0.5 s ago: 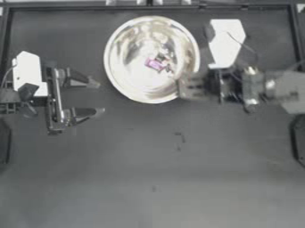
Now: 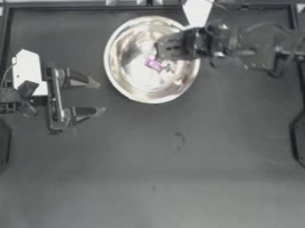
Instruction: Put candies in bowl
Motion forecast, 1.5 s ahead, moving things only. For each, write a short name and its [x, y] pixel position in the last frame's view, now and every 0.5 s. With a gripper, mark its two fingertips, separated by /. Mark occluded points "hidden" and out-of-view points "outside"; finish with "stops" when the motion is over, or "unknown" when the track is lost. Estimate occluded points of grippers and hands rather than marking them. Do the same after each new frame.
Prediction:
right gripper: [157, 48]/[159, 52] [149, 50]/[152, 54] [142, 44]/[149, 56] [147, 72]/[153, 80]

